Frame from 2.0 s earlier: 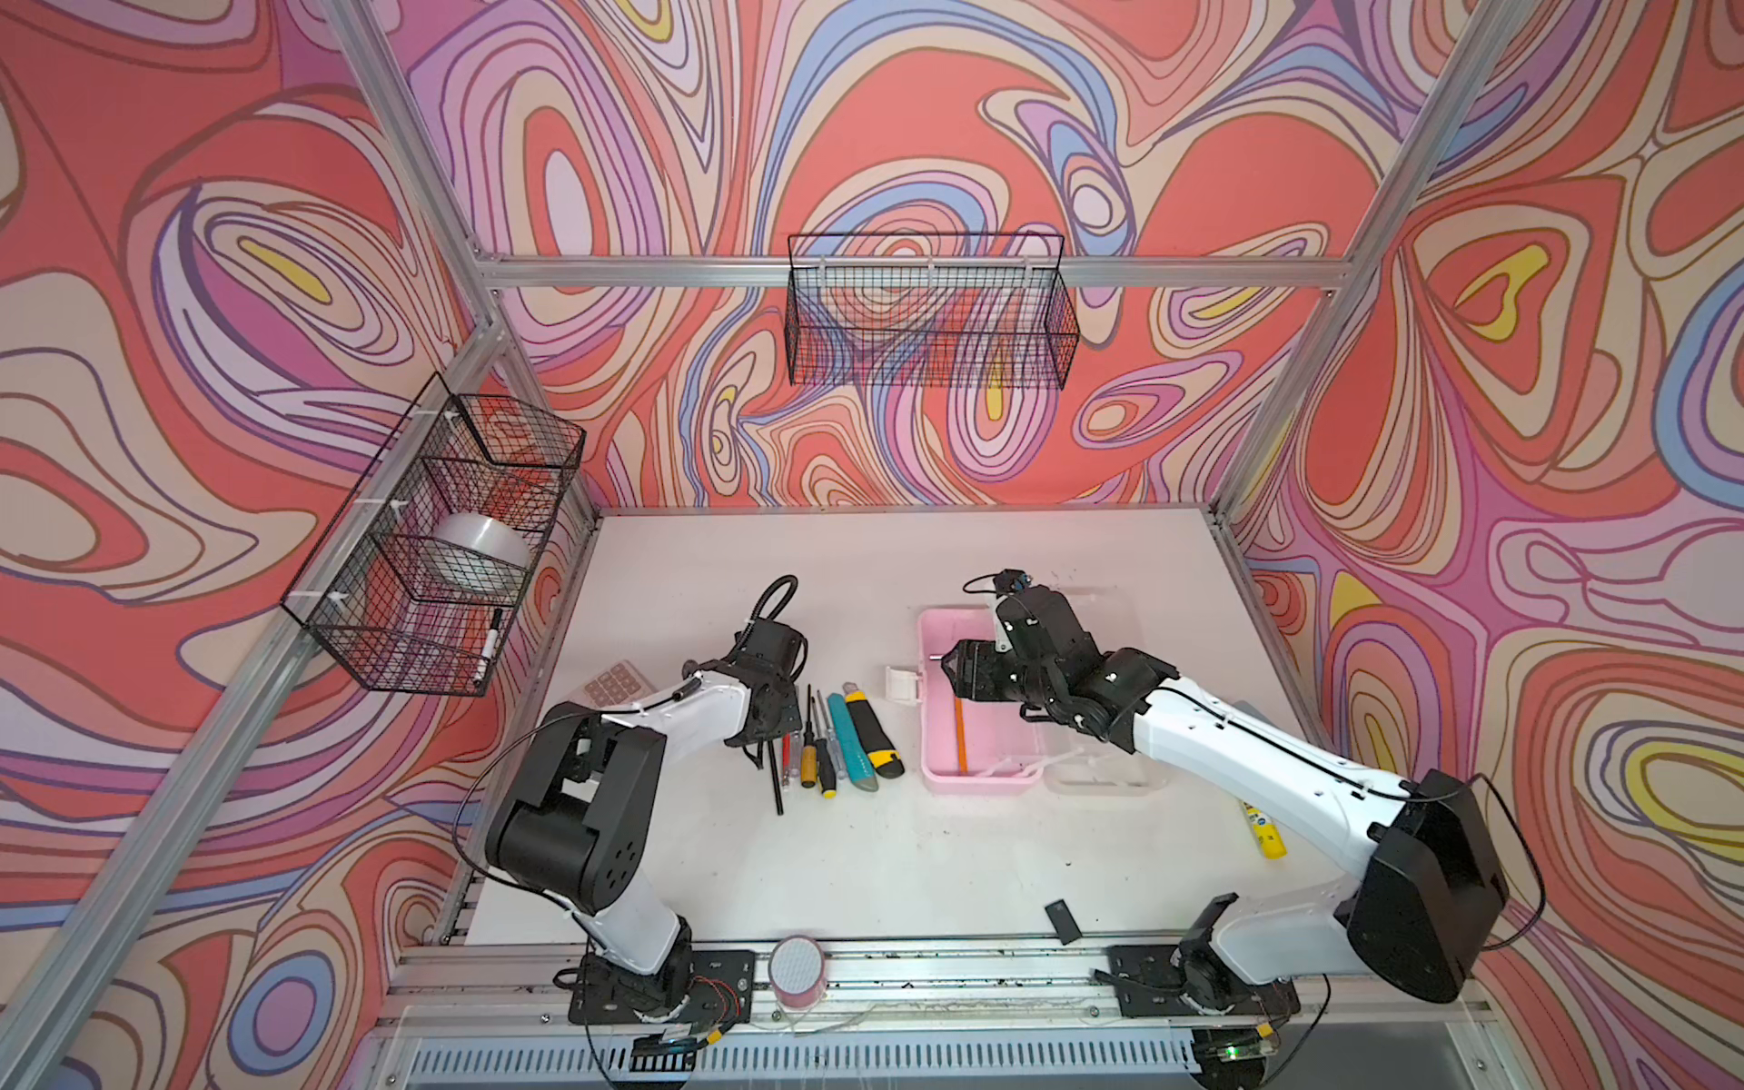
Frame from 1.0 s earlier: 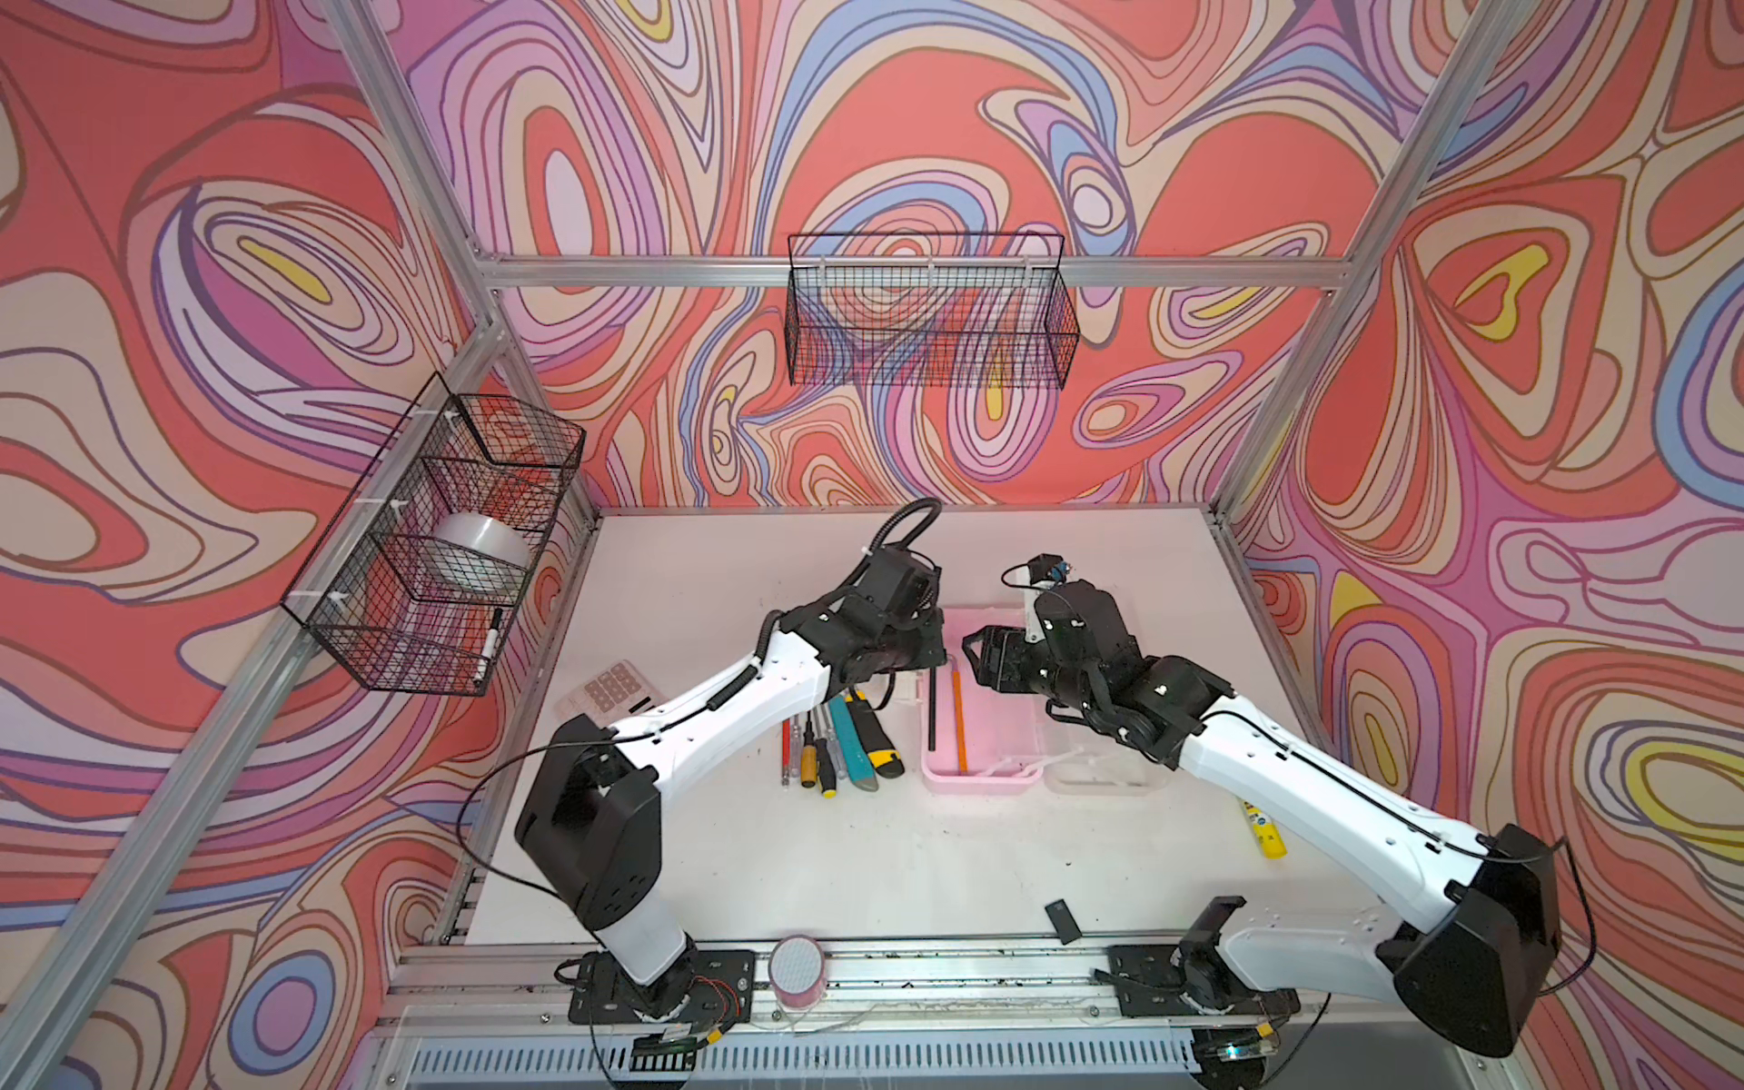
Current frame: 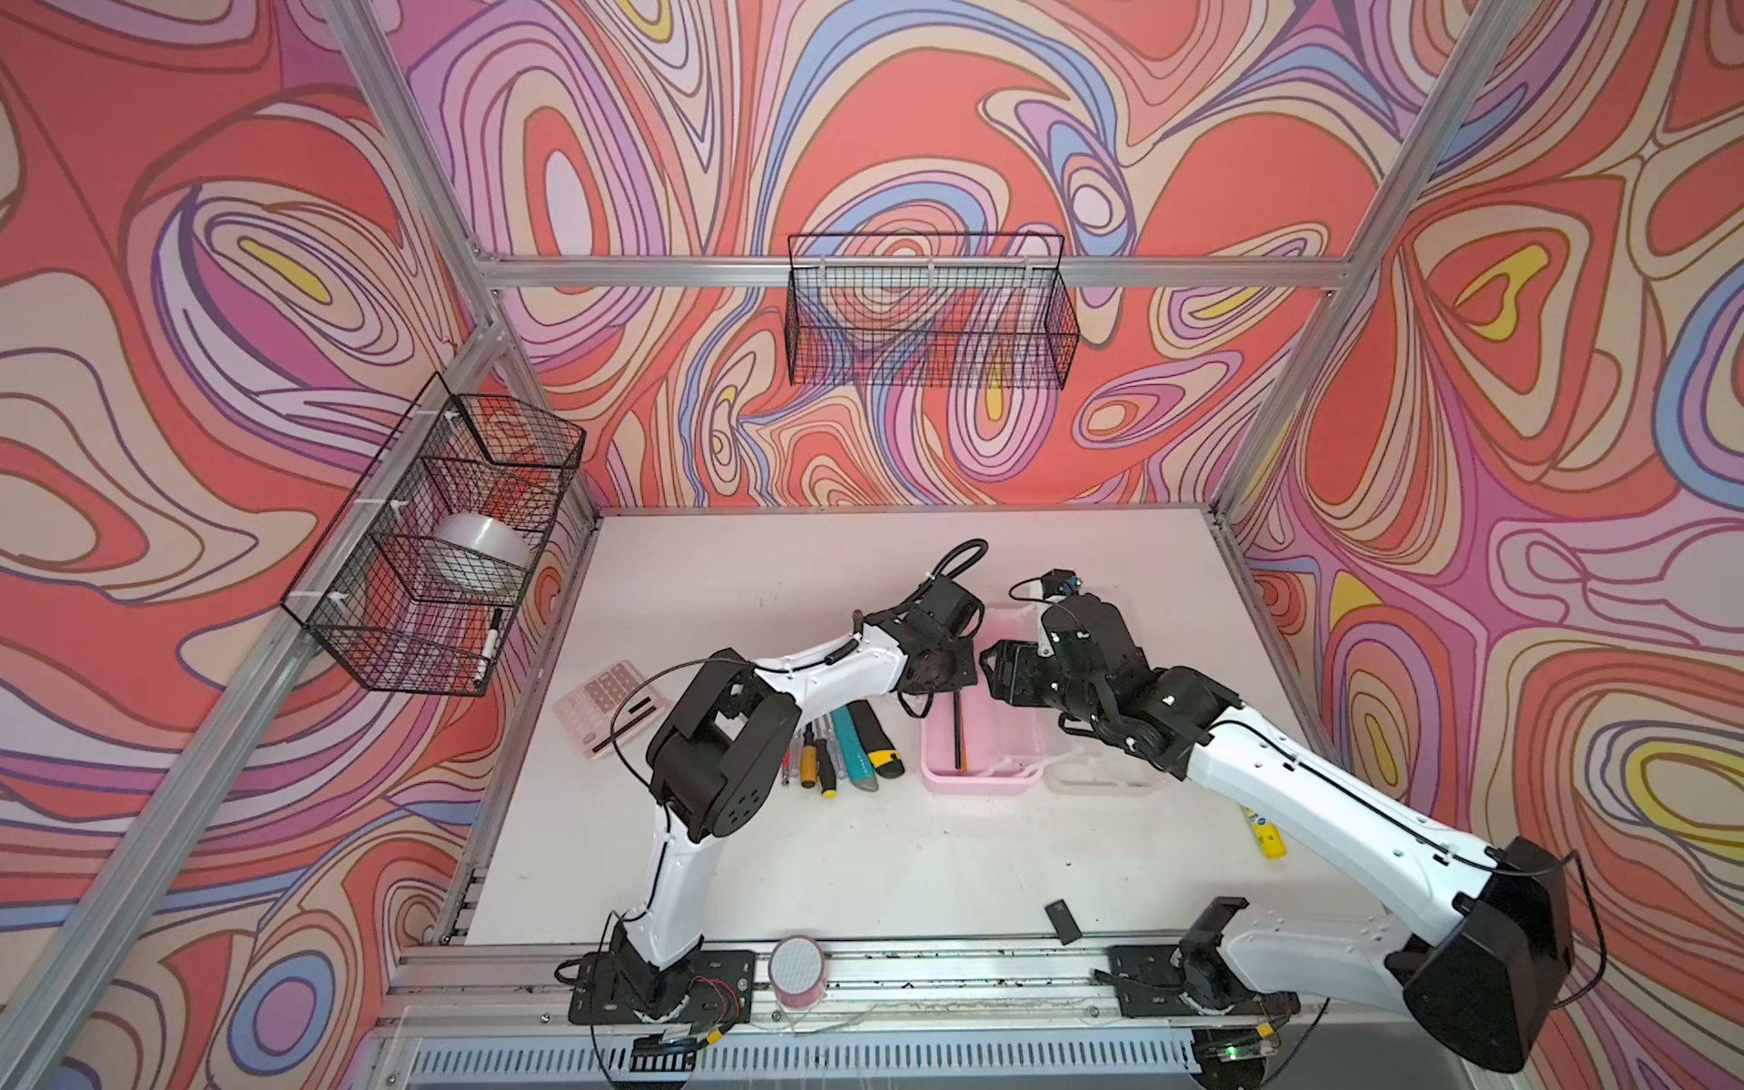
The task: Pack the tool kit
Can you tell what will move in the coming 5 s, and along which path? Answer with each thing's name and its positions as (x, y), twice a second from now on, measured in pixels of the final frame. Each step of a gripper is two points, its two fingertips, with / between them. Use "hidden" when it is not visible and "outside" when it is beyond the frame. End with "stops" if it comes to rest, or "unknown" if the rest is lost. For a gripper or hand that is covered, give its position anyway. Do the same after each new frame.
red hex key: (788, 738) (788, 738) (788, 738) (788, 738) (788, 738) (788, 738) (788, 738) (787, 727) (792, 706) (867, 702) (955, 703)
robot's left gripper: (958, 674)/(960, 674) (951, 678)/(973, 676) (915, 652)/(950, 652) (782, 711)/(806, 707) (782, 713)/(796, 710) (779, 710)/(791, 707) (780, 714)/(787, 712) (774, 714)/(778, 714) (769, 689)/(772, 689) (910, 648)/(913, 647) (963, 672)/(965, 672)
robot's right gripper: (982, 657)/(1026, 660) (974, 662)/(1017, 665) (968, 643)/(1011, 645) (951, 650)/(990, 652) (945, 655)/(984, 658) (946, 654)/(985, 657) (947, 653)/(987, 656) (944, 659)/(985, 662) (943, 660)/(983, 663) (990, 629)/(1034, 636) (1018, 631)/(1062, 639)

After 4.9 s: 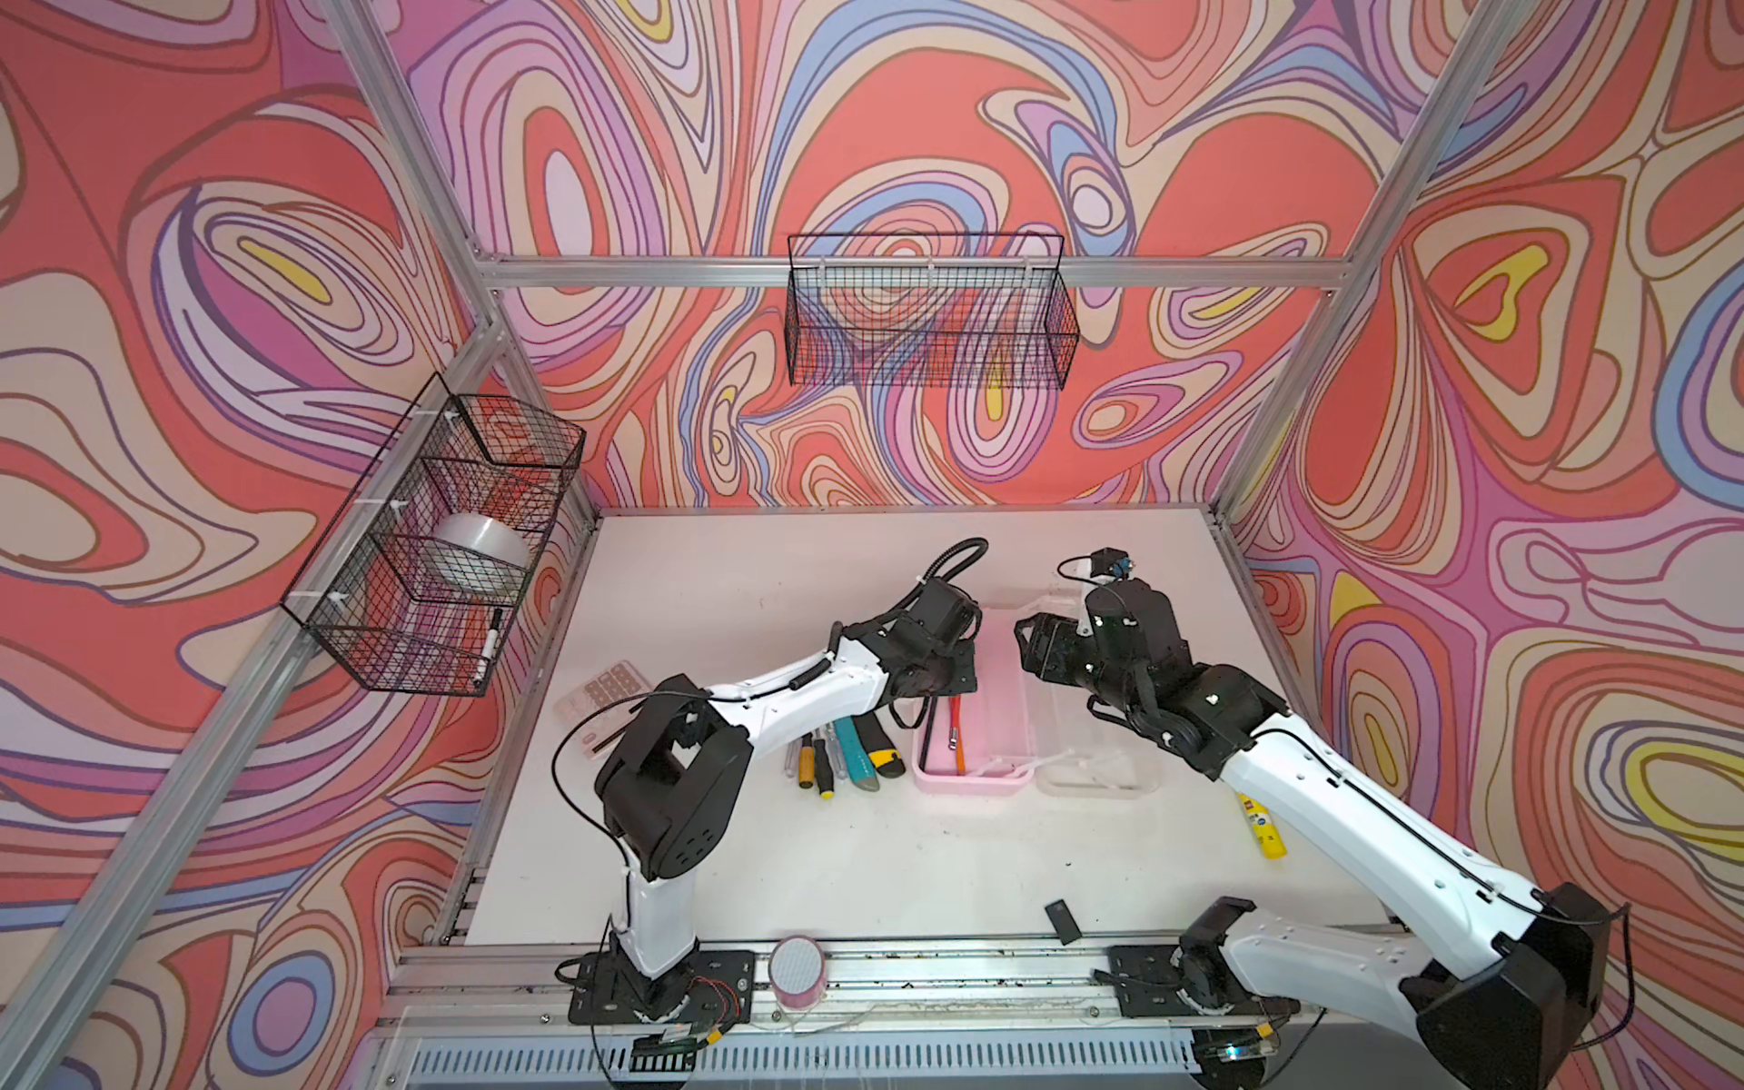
robot's left gripper: (960, 672)/(963, 671) (968, 681)/(971, 681) (955, 678)/(973, 676) (911, 632)/(933, 630) (816, 725)/(837, 723) (777, 715)/(797, 707) stops
robot's right gripper: (1018, 626)/(1062, 635) (1013, 640)/(1057, 648) (1005, 645)/(1048, 652) (977, 622)/(1015, 624) (878, 695)/(917, 685) (850, 736)/(886, 725) (849, 743)/(883, 731) (855, 736)/(883, 726) (855, 732)/(880, 723) (849, 729)/(873, 720) (842, 725)/(863, 718)

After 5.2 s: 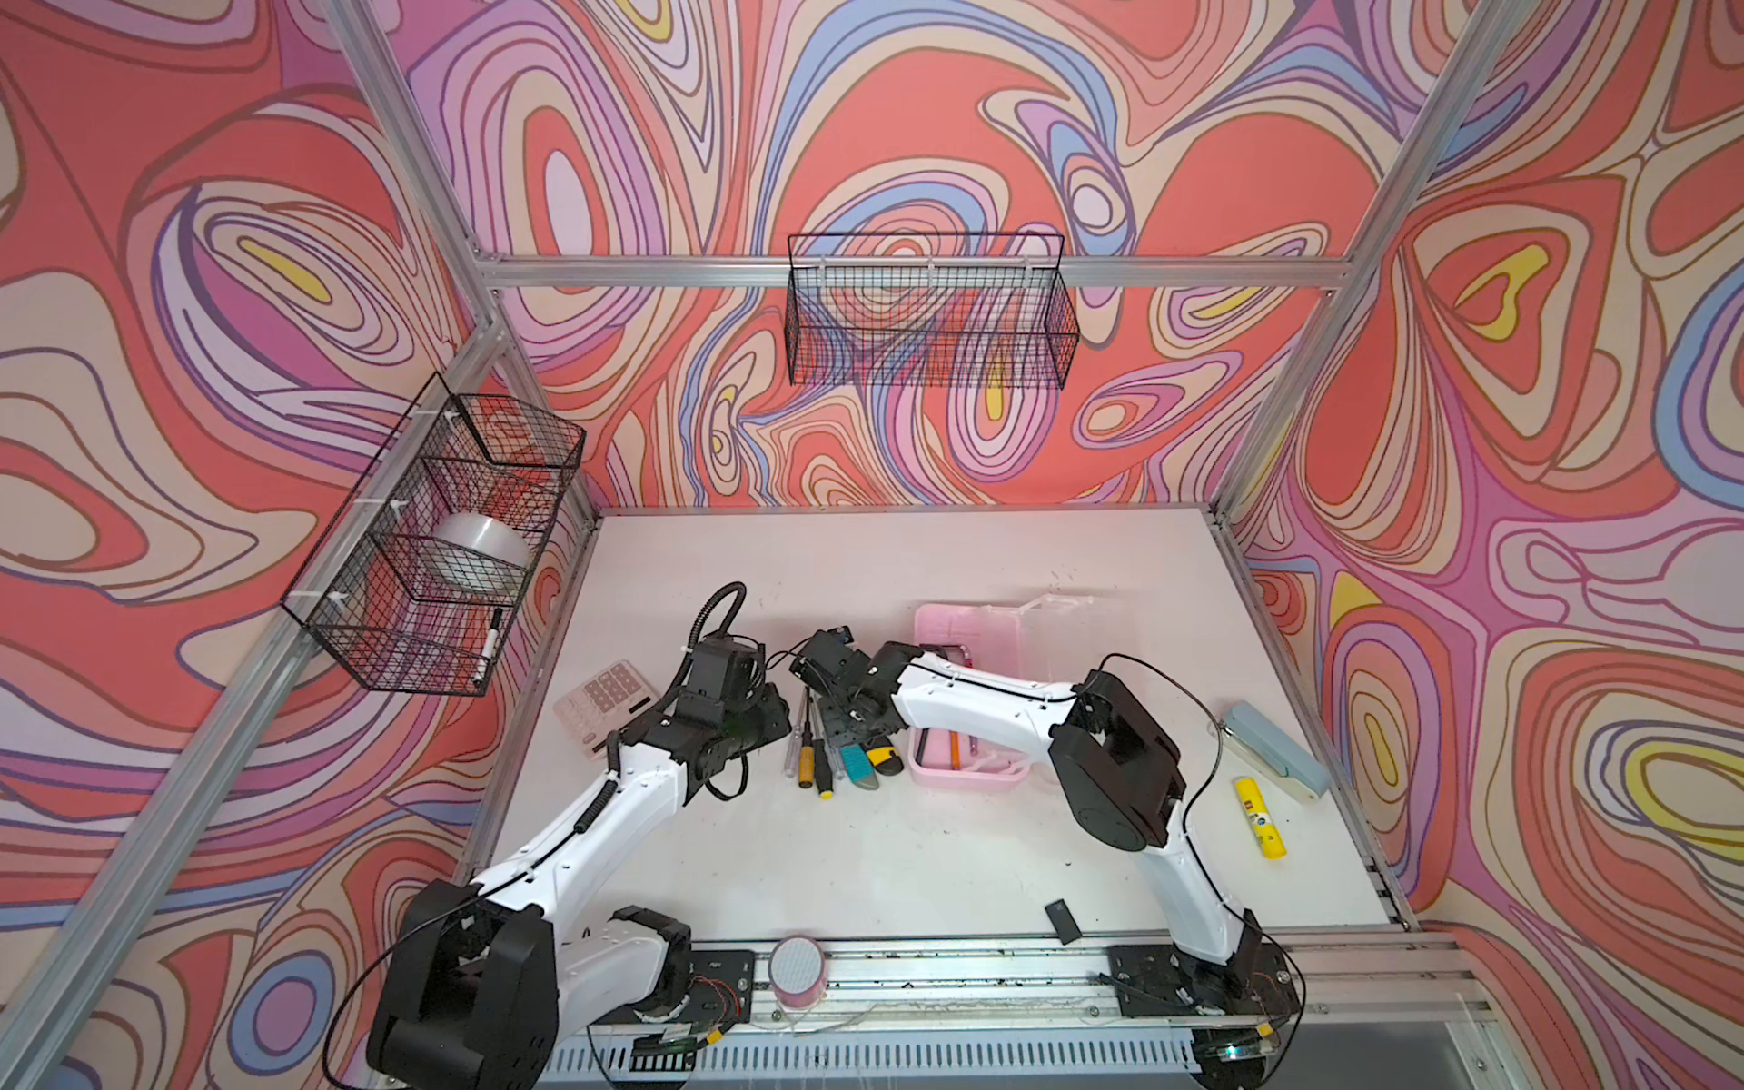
teal utility knife: (850, 741) (850, 741) (850, 741) (850, 741) (861, 755) (861, 755) (858, 755) (857, 755) (858, 748) (892, 720) (978, 689)
robot's right gripper: (845, 724)/(863, 718) (840, 741)/(859, 735) (836, 741)/(856, 736) (829, 736)/(847, 730) (845, 750)/(868, 744) (853, 753)/(873, 748) (846, 758)/(865, 752) (845, 756)/(862, 751) (846, 748)/(862, 743) (857, 706)/(874, 701) (982, 655)/(1001, 654)

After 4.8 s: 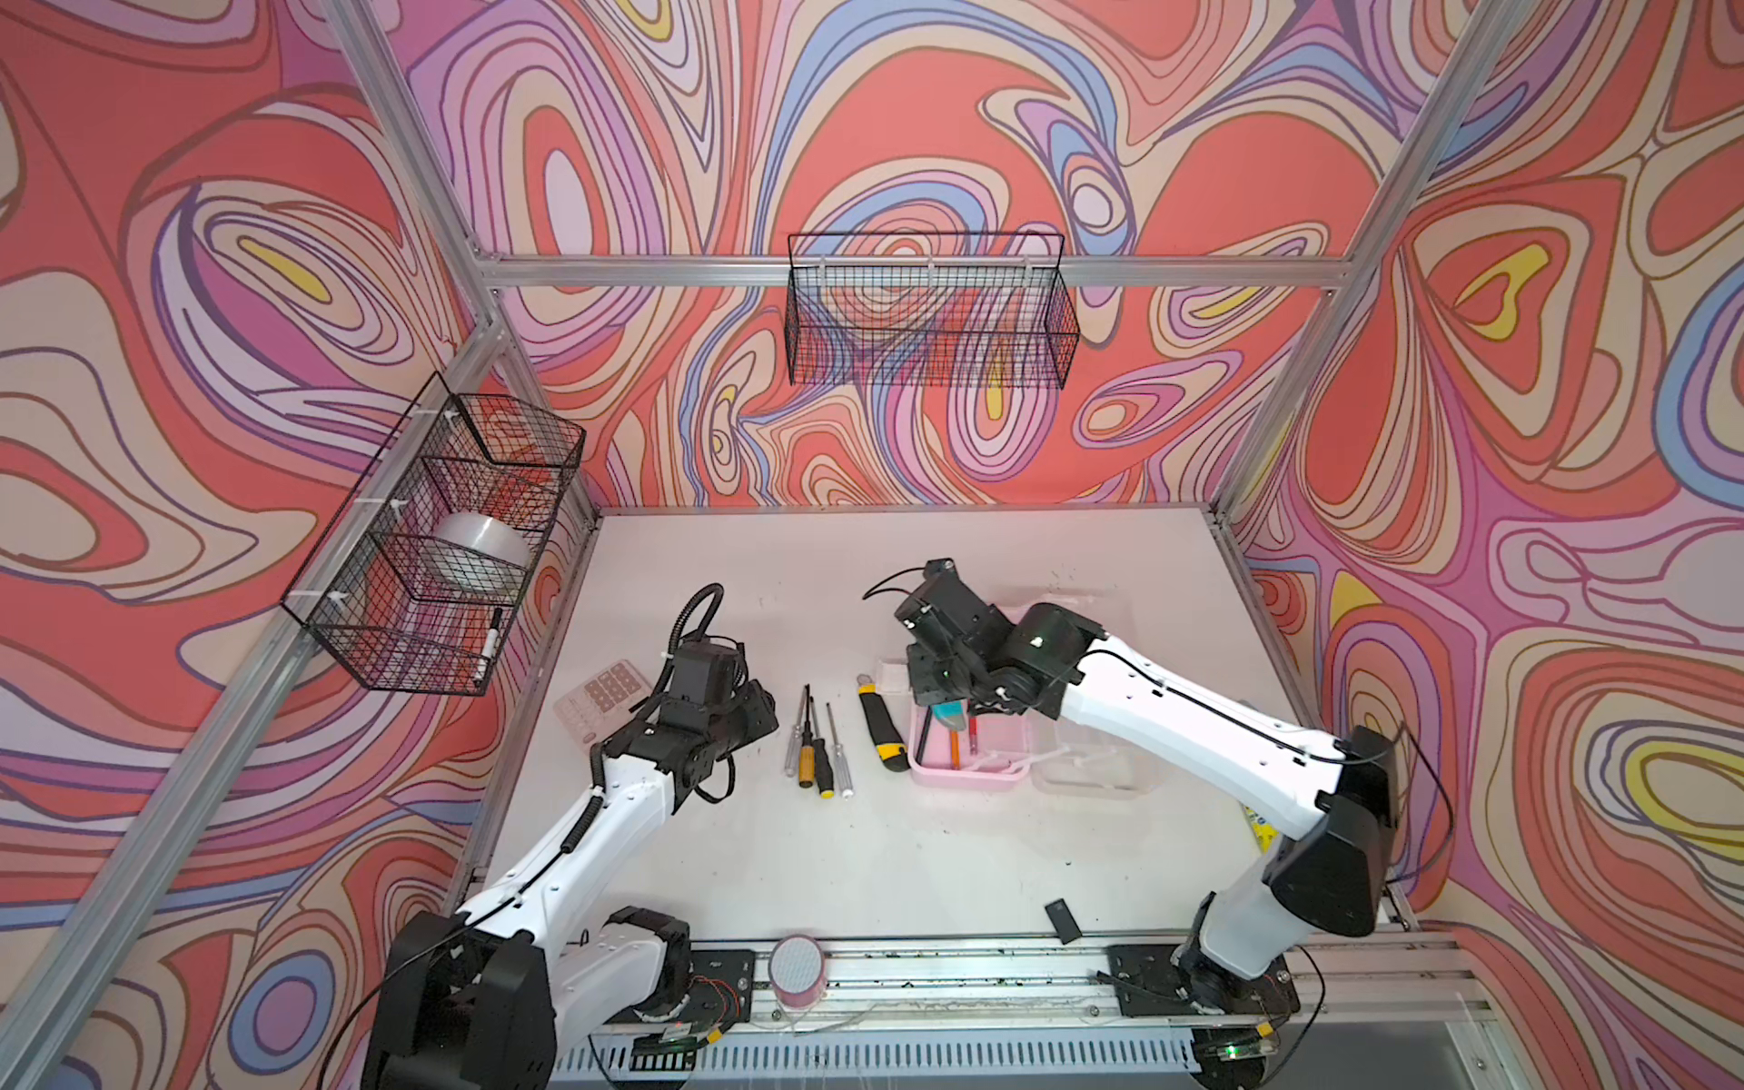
teal utility knife: (943, 692) (1012, 688) (1002, 691) (1000, 687) (1000, 687) (1000, 687) (1002, 683) stops
robot's right gripper: (924, 667)/(943, 664) (1005, 668)/(1023, 669) (990, 675)/(1010, 676) (970, 628)/(1009, 630) (869, 637)/(907, 626) (835, 692)/(863, 682) (850, 718)/(877, 708) (863, 737)/(893, 726) stops

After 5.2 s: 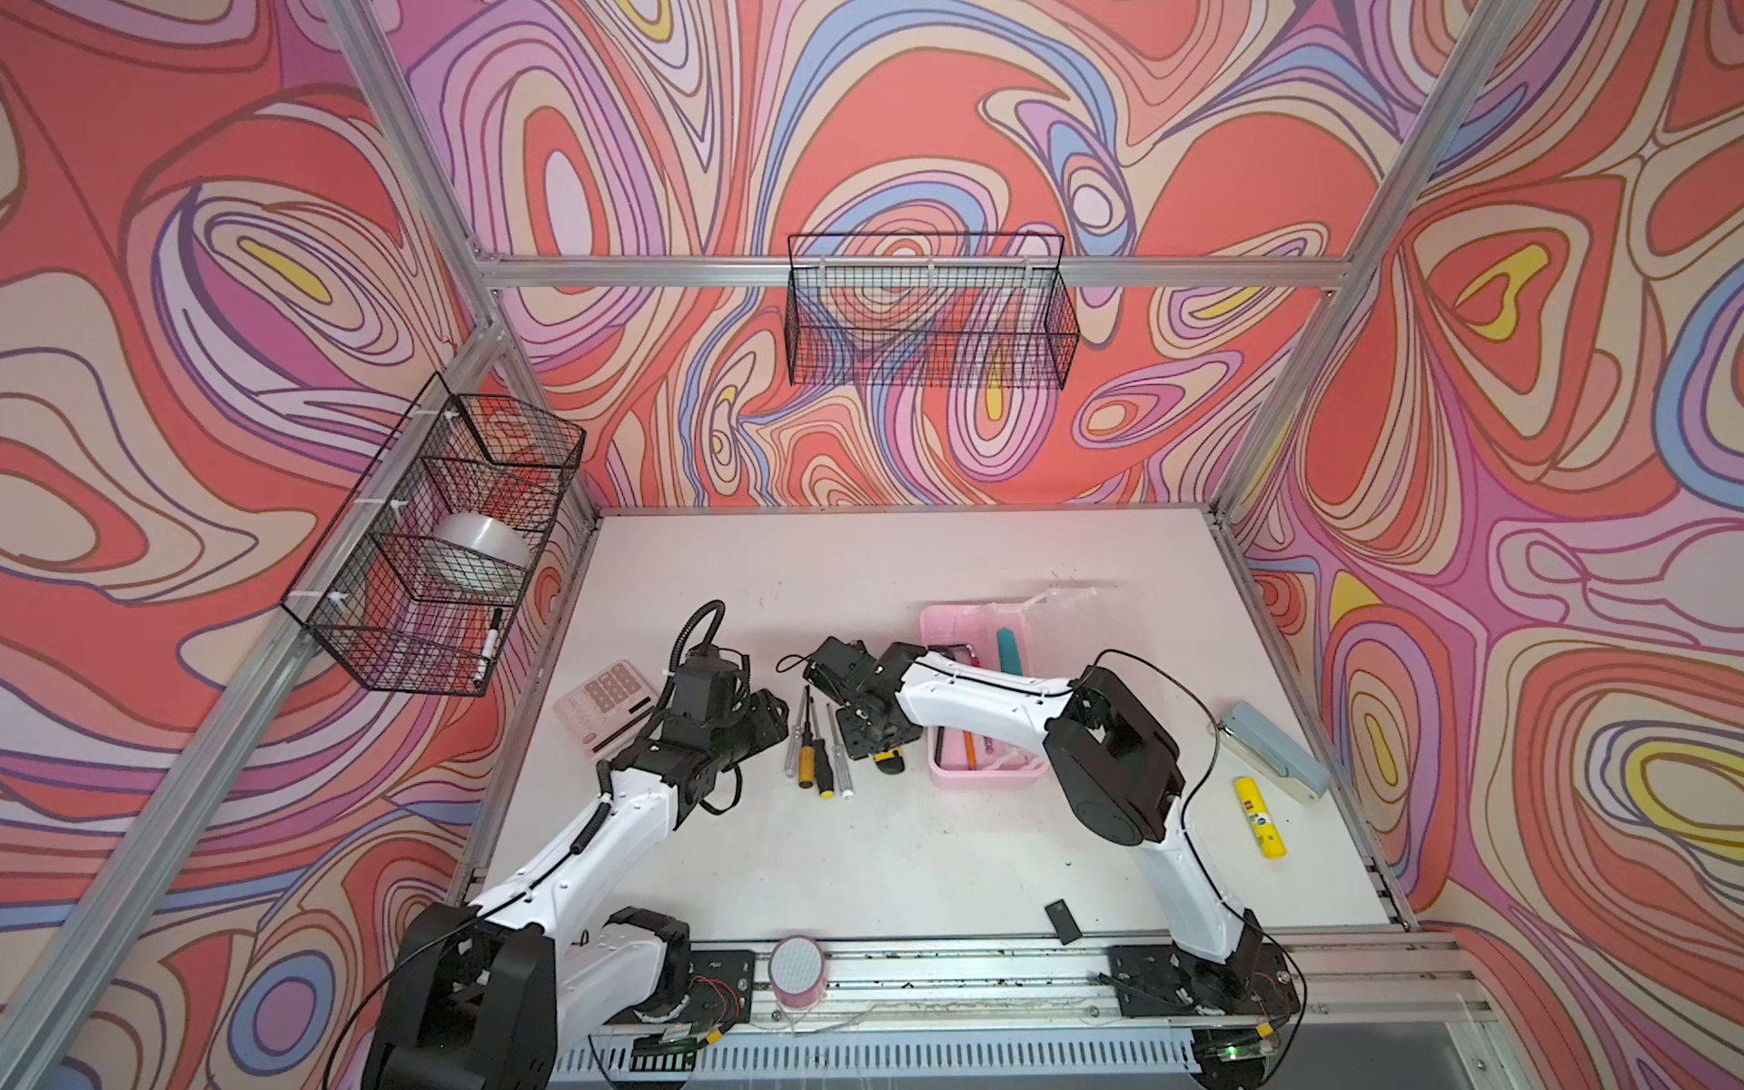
yellow and black utility knife: (875, 728) (872, 728) (870, 734) (885, 737) (932, 718) (993, 687) (1029, 671) (1040, 672) stops
robot's left gripper: (754, 723)/(784, 708) (754, 721)/(784, 707) (754, 721)/(784, 707) (745, 723)/(776, 709) (742, 719)/(773, 704) (744, 716)/(776, 702) (746, 721)/(777, 707) (749, 723)/(780, 709) (747, 729)/(778, 715) (749, 764)/(780, 750) (753, 765)/(783, 751)
robot's right gripper: (862, 741)/(891, 731) (862, 740)/(886, 732) (863, 748)/(885, 740) (851, 760)/(873, 751) (890, 736)/(915, 727) (1002, 673)/(1027, 669) (1014, 673)/(1042, 669) (1005, 661)/(1040, 658) (861, 704)/(892, 694) (835, 745)/(861, 736) (835, 763)/(856, 756)

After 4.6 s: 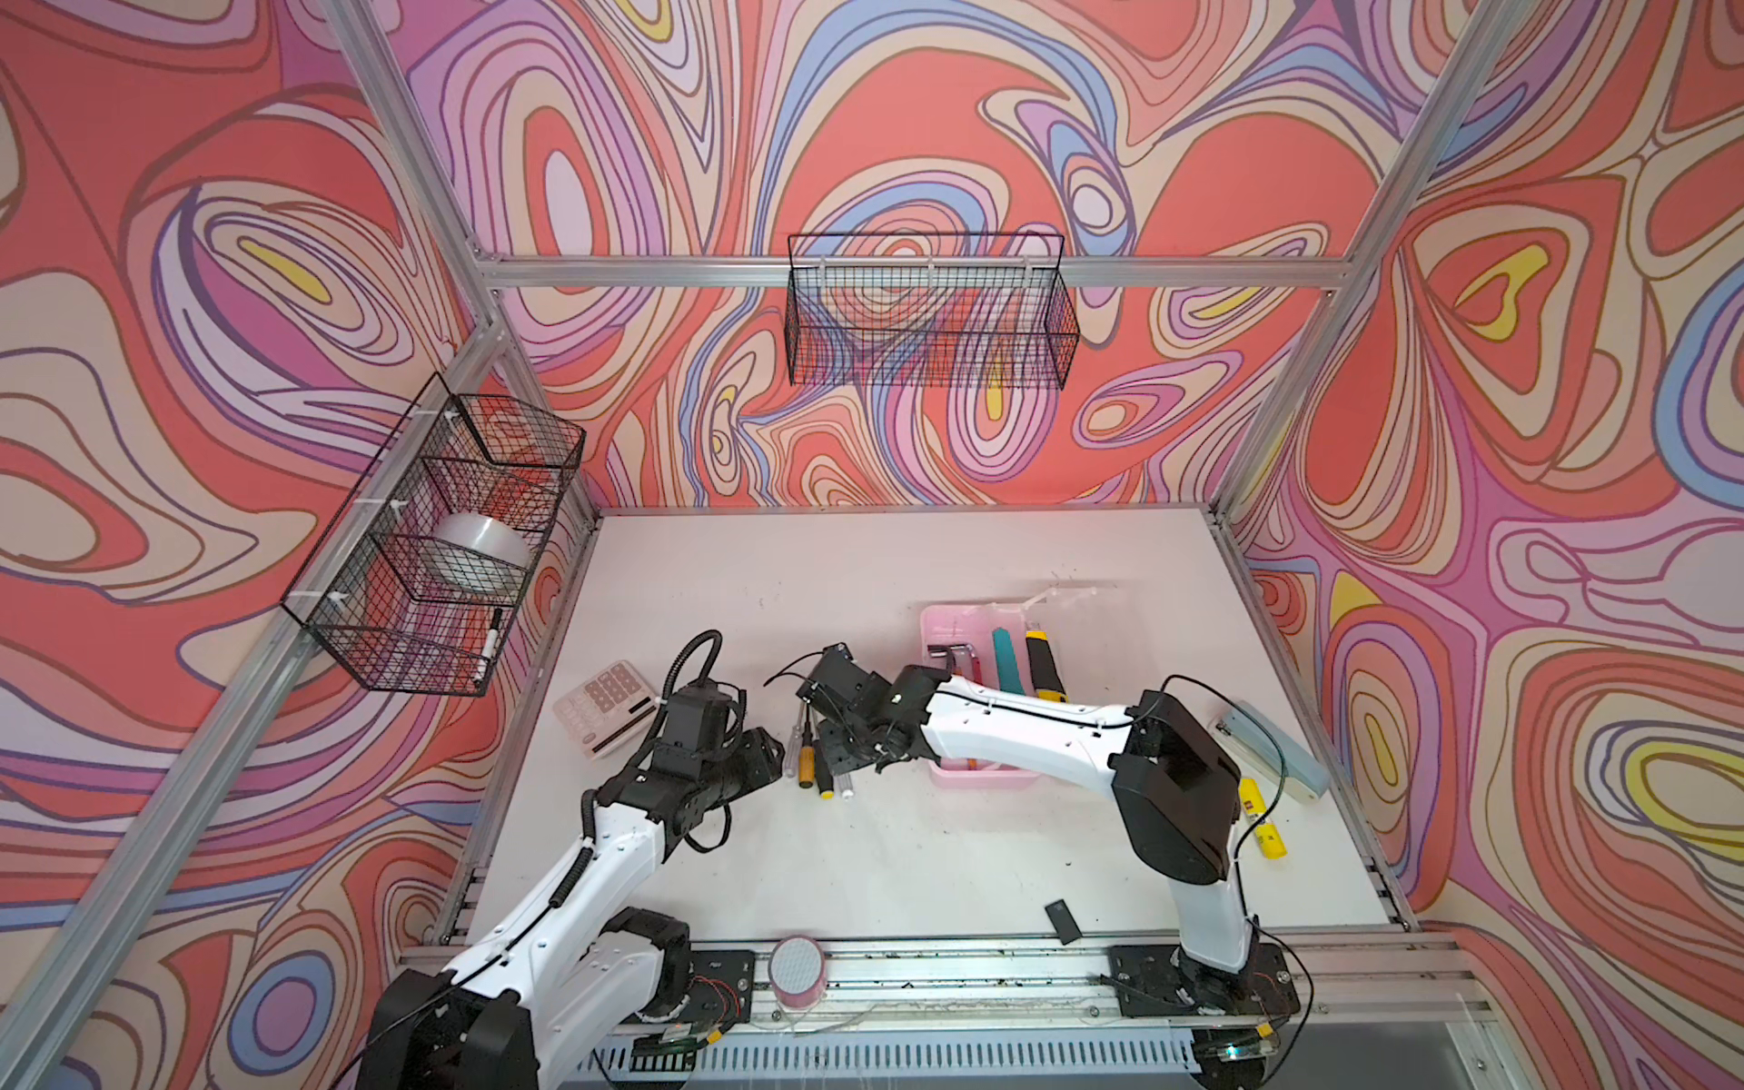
clear-handled screwdriver: (839, 749) (839, 749) (839, 749) (839, 749) (839, 749) (841, 749) hidden hidden (1098, 670) hidden (1098, 668)
robot's right gripper: (832, 749)/(859, 740) (835, 766)/(856, 759) (831, 765)/(850, 758) (833, 765)/(851, 758) (834, 766)/(849, 760) (843, 764)/(849, 761) (905, 679)/(912, 677) (1097, 661)/(1106, 660) (1092, 679)/(1100, 679) (1065, 659)/(1091, 658) (883, 699)/(905, 693)

